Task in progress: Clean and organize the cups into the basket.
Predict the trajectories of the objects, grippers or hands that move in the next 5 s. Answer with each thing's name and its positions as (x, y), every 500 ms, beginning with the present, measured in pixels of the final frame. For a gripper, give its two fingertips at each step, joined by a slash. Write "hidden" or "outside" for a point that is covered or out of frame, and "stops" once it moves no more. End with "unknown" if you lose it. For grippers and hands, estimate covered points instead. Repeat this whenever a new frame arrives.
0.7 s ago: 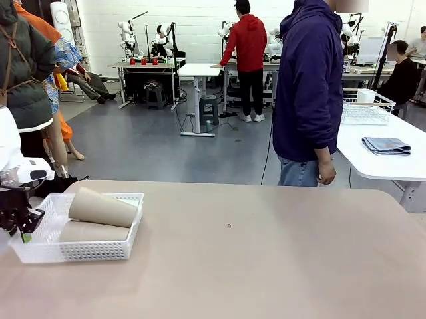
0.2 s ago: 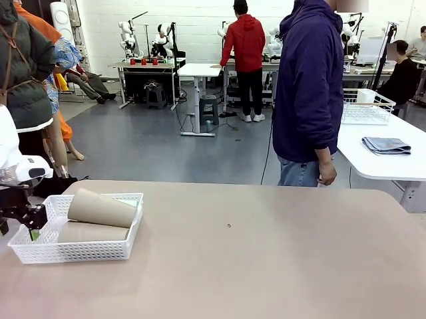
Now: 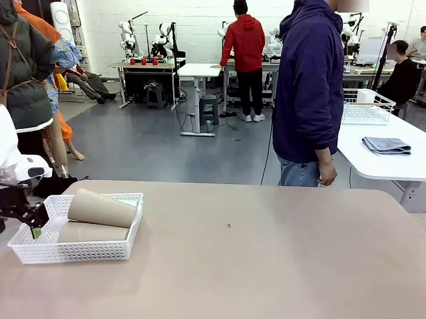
robot's left gripper: (35, 237)/(1, 233) (36, 232)/outside (18, 185)/outside (7, 182)/outside (10, 181)/outside (8, 174)/outside outside outside outside stops

